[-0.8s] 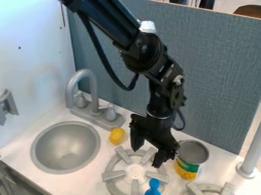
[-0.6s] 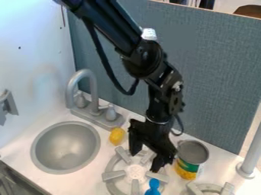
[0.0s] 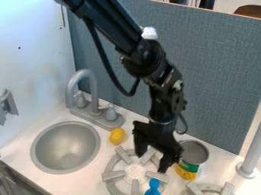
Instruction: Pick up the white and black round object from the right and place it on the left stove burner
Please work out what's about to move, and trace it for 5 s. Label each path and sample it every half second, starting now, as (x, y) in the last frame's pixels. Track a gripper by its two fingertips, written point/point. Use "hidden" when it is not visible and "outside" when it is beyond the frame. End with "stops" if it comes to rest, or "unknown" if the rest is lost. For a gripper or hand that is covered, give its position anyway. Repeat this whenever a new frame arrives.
white and black round object: hidden hidden hidden hidden hidden hidden hidden (182, 180) (144, 159) (125, 156) (134, 169)
black robot gripper: (139, 156)/(161, 172) (168, 155)/(195, 168) (189, 171)/(217, 187) (195, 186)/(227, 192) (199, 193)/(232, 193) outside outside (169, 179)/(192, 193) (133, 158)/(152, 170) (114, 157)/(131, 167) (124, 169)/(141, 180)

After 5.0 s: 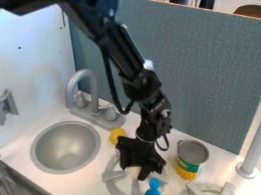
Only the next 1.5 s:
black robot gripper: (124, 169)/(141, 180) (121, 170)/(138, 180) (115, 166)/(137, 177) (114, 154)/(140, 167)

